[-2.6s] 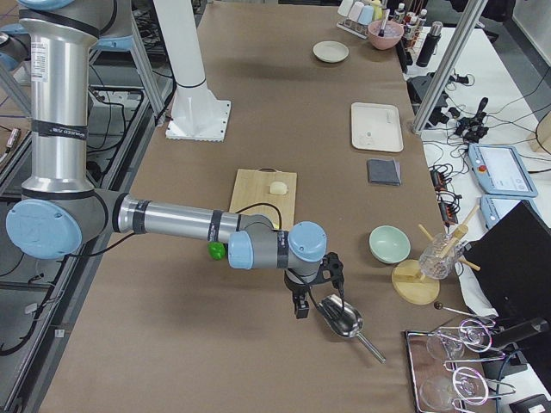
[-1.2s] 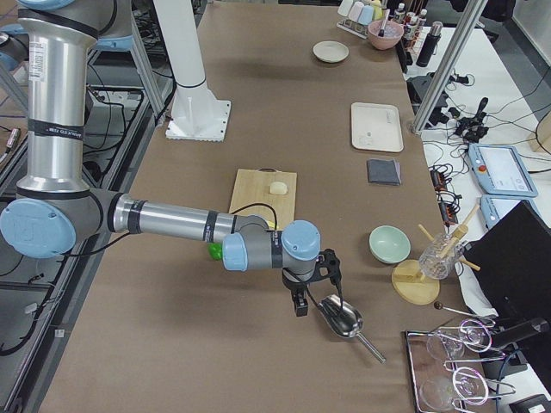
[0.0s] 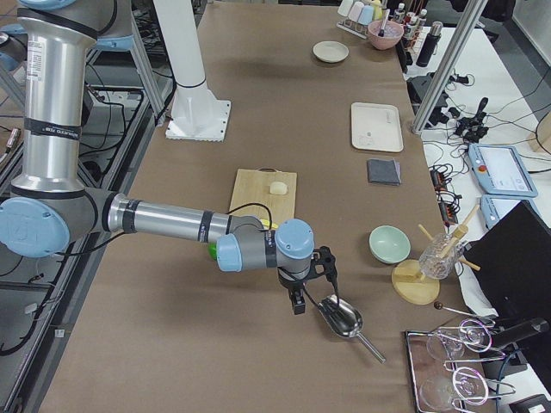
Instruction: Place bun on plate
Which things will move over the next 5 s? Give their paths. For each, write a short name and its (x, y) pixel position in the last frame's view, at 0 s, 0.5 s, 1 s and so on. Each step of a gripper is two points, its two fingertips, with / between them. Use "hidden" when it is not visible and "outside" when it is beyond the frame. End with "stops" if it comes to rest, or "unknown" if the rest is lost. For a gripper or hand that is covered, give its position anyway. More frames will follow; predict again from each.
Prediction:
cream round plate: (331, 52) (331, 52) (331, 52) (331, 52) (331, 52) (331, 52) (331, 52) (331, 54) (324, 69) (312, 91) (299, 113)
robot's left gripper: outside/(295, 5) (303, 10)/(299, 17) (310, 22)/(307, 28) (318, 34)/(315, 40) (320, 37)/(318, 43) (321, 39)/(320, 44) (321, 42)/(320, 46) (322, 44)/(322, 45) (323, 48)/(323, 48) (306, 77)/(306, 78) (288, 102)/(289, 103)
robot's right gripper: (289, 277)/(296, 306) (289, 271)/(298, 298) (288, 267)/(297, 294) (287, 266)/(296, 292) (287, 265)/(296, 292) (287, 265)/(295, 292) (287, 265)/(295, 291) (287, 263)/(295, 290) (295, 241)/(303, 267) (296, 196)/(299, 219) (288, 180)/(290, 200)

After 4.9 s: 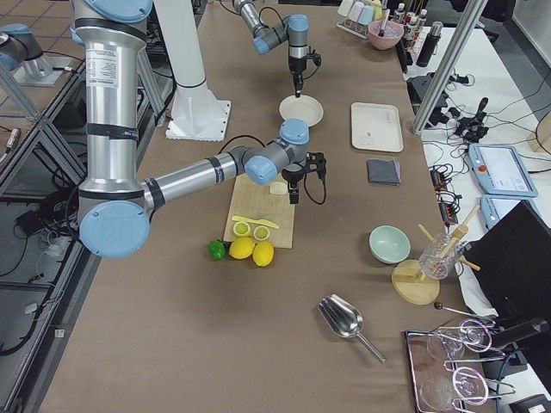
cream round plate: (301, 111) (295, 119) (293, 123) stops
pale steamed bun: (278, 188) (278, 188) (278, 188) (278, 188) (280, 181) (284, 166) (289, 141) (293, 119) (292, 121) stops
robot's left gripper: (290, 101)/(290, 101) (284, 108)/(284, 108) (284, 109)/(284, 109) (285, 107)/(286, 110) (287, 101)/(290, 107) (288, 92)/(291, 98) (290, 76)/(291, 84) (291, 66)/(290, 72) (292, 63)/(291, 70) stops
robot's right gripper: (289, 181)/(291, 201) (283, 178)/(284, 197) (278, 180)/(278, 198) (277, 182)/(277, 197) (278, 184)/(278, 189) (283, 167)/(283, 168) (288, 130)/(288, 132) (293, 119)/(293, 122) (290, 122)/(290, 127) (289, 123)/(289, 131) (293, 116)/(293, 130)

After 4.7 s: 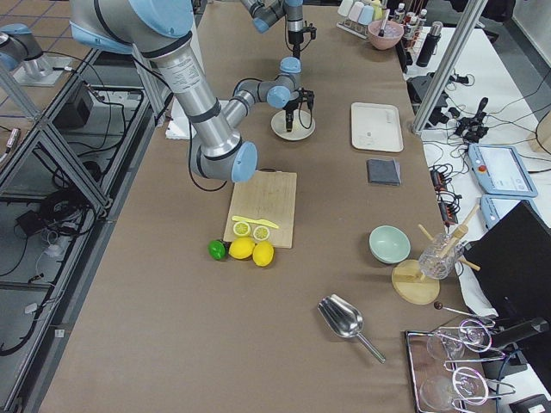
robot's left gripper: (293, 63)/(292, 70) (295, 59)/(295, 65) (300, 40)/(299, 47) (290, 15)/(288, 21) (287, 3)/(285, 9) (297, 0)/(295, 7) outside/(300, 1) outside stops
robot's right gripper: (289, 123)/(289, 131) (297, 114)/(297, 128) (302, 132)/(305, 147) (309, 189)/(318, 207) (308, 237)/(319, 260) (302, 277)/(314, 305) (302, 281)/(313, 310) (310, 273)/(321, 302) (312, 274)/(323, 303) (309, 278)/(321, 306) (305, 279)/(317, 307)

